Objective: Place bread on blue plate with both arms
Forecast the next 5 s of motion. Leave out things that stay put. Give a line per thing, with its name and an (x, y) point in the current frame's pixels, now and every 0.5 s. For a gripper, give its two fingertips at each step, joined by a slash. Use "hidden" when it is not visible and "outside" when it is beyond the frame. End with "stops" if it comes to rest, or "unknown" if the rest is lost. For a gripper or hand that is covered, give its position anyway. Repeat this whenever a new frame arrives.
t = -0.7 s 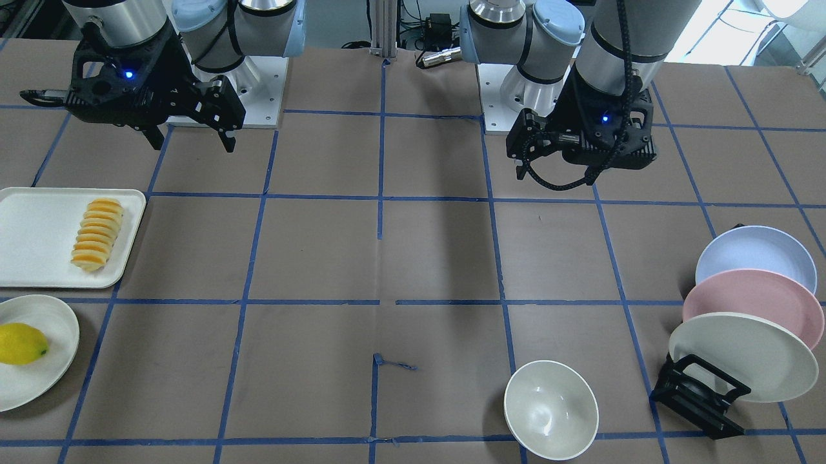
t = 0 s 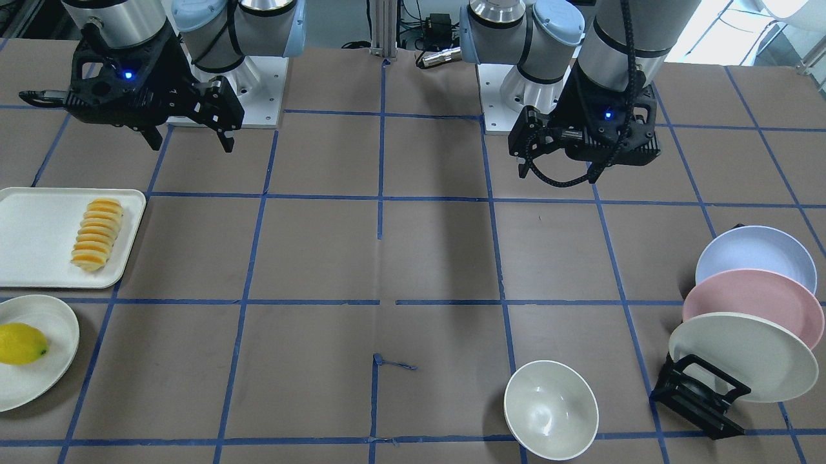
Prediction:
ridged yellow bread loaf: (97, 233) (97, 233) (97, 233) (97, 233) (97, 233) (97, 233) (94, 232) (89, 231) (75, 227) (56, 218) (90, 214)
blue plate: (756, 267) (756, 267) (756, 267) (756, 267) (756, 267) (756, 267) (758, 263) (762, 256) (765, 246) (733, 209) (651, 205)
robot's left gripper: (586, 179)/(524, 174) (641, 191)/(579, 187) (760, 198)/(709, 206) outside/(792, 210) outside/(795, 245) (803, 236)/(776, 260) (802, 233)/(782, 250) (801, 237)/(801, 237) (806, 228)/(806, 228) (789, 198)/(789, 198) (720, 174)/(720, 174)
robot's right gripper: (229, 149)/(163, 147) (214, 159)/(151, 155) (137, 184)/(76, 180) (100, 209)/(44, 208) (98, 225)/(48, 223) (106, 235)/(59, 231) (112, 238)/(68, 234) (107, 237)/(84, 235) (81, 231)/(73, 230) (52, 224)/(46, 223) (68, 219)/(61, 218)

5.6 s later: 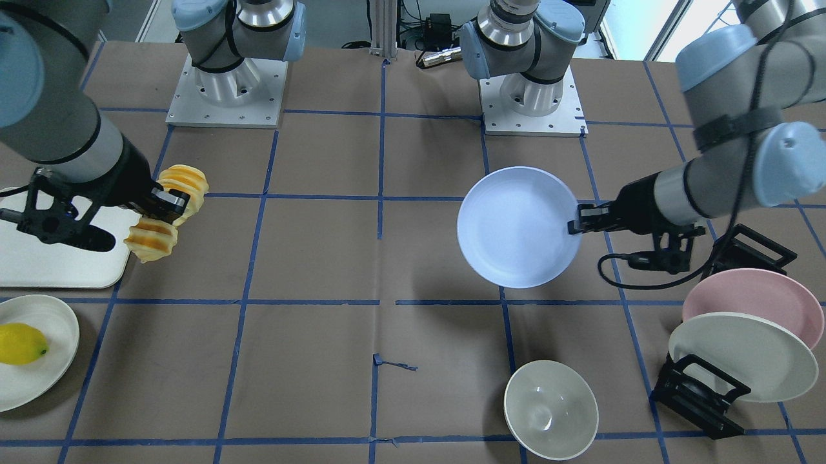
ridged yellow bread loaf: (168, 213) (226, 225) (280, 242) (328, 268) (363, 281) (378, 278) (388, 276) stops
blue plate: (519, 227) (436, 260) (381, 283) stops
robot's left gripper: (569, 229)/(569, 229) (460, 279)/(460, 279) (424, 285)/(424, 285) (442, 292)/(428, 291) (511, 278)/(466, 282) (558, 224)/(505, 229) (581, 166)/(521, 170) (580, 152)/(517, 150) (584, 142)/(521, 140) stops
robot's right gripper: (171, 219)/(164, 217) (237, 215)/(231, 214) (293, 247)/(287, 246) (334, 273)/(328, 272) (377, 284)/(372, 283) (389, 282)/(384, 282) (392, 275)/(374, 274) (403, 277)/(357, 274) (360, 266)/(308, 261) (274, 200)/(212, 197) (239, 156)/(177, 150)

